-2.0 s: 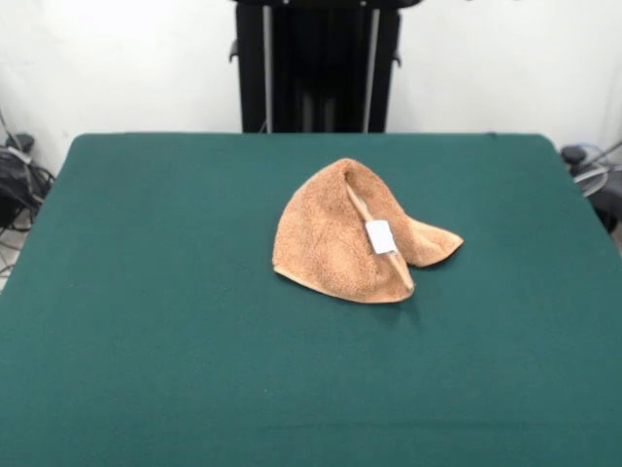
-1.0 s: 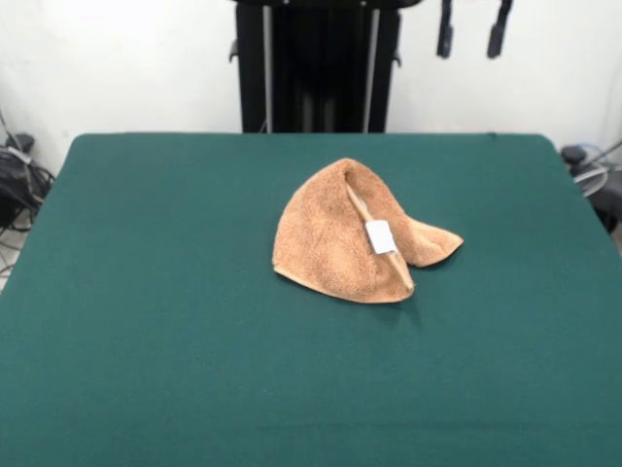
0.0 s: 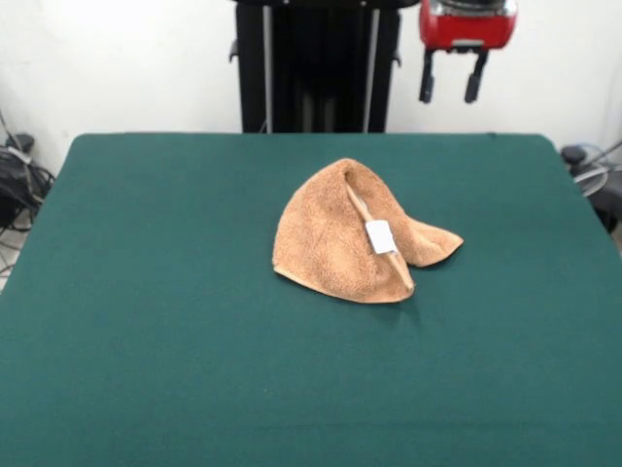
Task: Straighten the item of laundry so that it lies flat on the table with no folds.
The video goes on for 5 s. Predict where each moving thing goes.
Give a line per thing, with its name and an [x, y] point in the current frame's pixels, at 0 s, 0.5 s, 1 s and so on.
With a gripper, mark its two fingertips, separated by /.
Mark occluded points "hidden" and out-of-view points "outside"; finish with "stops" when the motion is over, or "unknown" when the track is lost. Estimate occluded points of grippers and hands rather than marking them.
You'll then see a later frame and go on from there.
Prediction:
gripper: [468, 99]/[435, 100] [459, 111]/[428, 112] [452, 123]/[421, 124] [431, 139]/[399, 139] [430, 143]/[398, 143] [433, 164]/[399, 164] [436, 159]/[401, 160] [435, 165]/[400, 166] [436, 171]/[398, 172] [434, 186]/[395, 186] [419, 210]/[381, 210]

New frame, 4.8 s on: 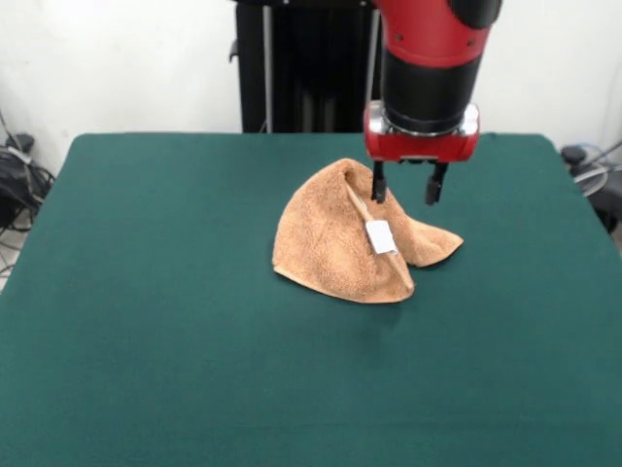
orange towel: [354, 237] [354, 237] [353, 237] [353, 237] [354, 236] [355, 236] [355, 236] [355, 236] [354, 236] [353, 234] [364, 223]
gripper: [429, 198]/[390, 199] [412, 223]/[374, 222] [399, 250]/[362, 249] [385, 250]/[350, 248] [400, 249]/[364, 248] [409, 248]/[374, 247] [410, 249]/[374, 248] [413, 265]/[378, 264] [395, 277]/[392, 277] [395, 271]/[395, 271] [406, 256]/[406, 256]

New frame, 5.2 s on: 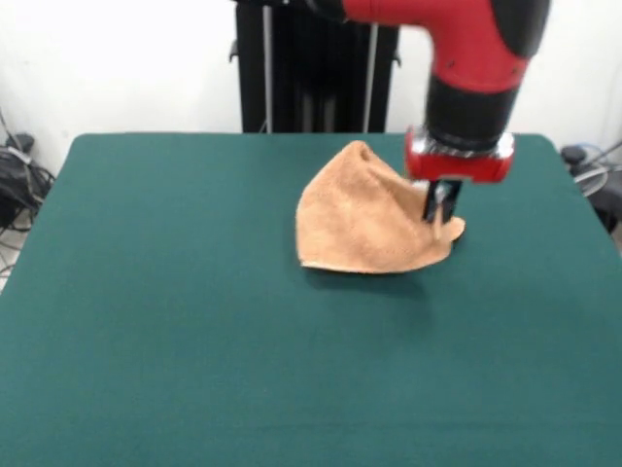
orange towel: [371, 217] [404, 196] [405, 196] [415, 190] [437, 167] [428, 138] [337, 138] [321, 136] [317, 135] [320, 140] [313, 150]
gripper: [437, 223]/[437, 223] [474, 159]/[474, 159] [465, 141]/[465, 141] [472, 109]/[472, 109] [471, 42]/[471, 42] [458, 8]/[458, 8] [345, 3]/[345, 3] [310, 3]/[310, 3] [301, 2]/[301, 2] [317, 2]/[317, 2] [303, 30]/[303, 30]

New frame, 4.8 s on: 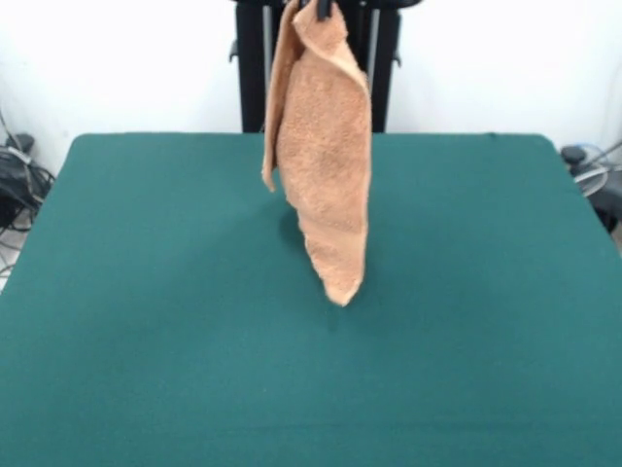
orange towel: [322, 145] [300, 159] [284, 161] [262, 166] [240, 169] [220, 169] [208, 161] [204, 151] [274, 152] [280, 159] [277, 171]
gripper: [317, 17]/[317, 17] [283, 40]/[283, 40] [247, 41]/[247, 41] [206, 39]/[206, 39] [198, 53]/[198, 53] [167, 44]/[167, 44] [190, 11]/[190, 11] outside outside outside outside

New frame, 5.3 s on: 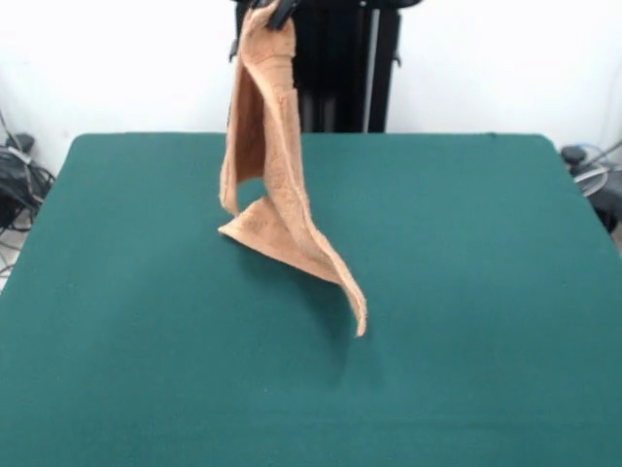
orange towel: [278, 177] [277, 192] [288, 195] [302, 189] [309, 191] [311, 194] [321, 200] [334, 205] [344, 206] [354, 206] [363, 206]
gripper: [268, 20]/[268, 20] [242, 53]/[242, 53] [277, 59]/[277, 59] [321, 46]/[321, 46] [331, 52]/[331, 52] [328, 57]/[328, 57] [355, 71]/[355, 71] [396, 81]/[396, 81] [416, 88]/[416, 88] [433, 98]/[433, 98] [448, 104]/[448, 104]

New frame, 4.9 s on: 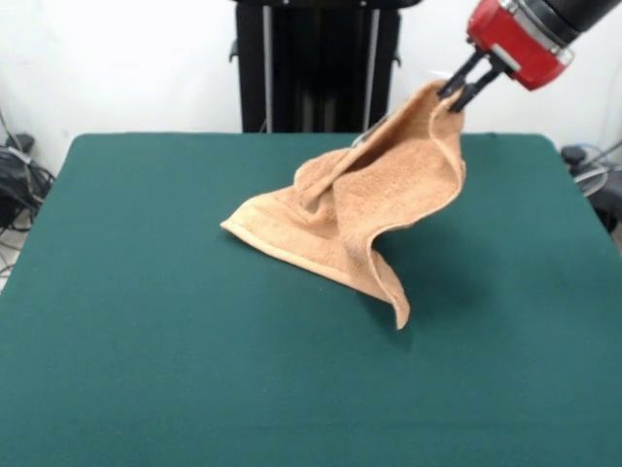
orange towel: [363, 206] [366, 205] [367, 204] [377, 215] [385, 226] stops
gripper: [448, 105]/[448, 105] [454, 107]/[454, 107] [450, 100]/[450, 100] [491, 115]/[465, 91] [496, 120]/[470, 95] [498, 120]/[471, 96] [465, 123]/[438, 98] [421, 124]/[393, 100] [423, 138]/[394, 116] [432, 162]/[399, 148] [484, 152]/[448, 145]

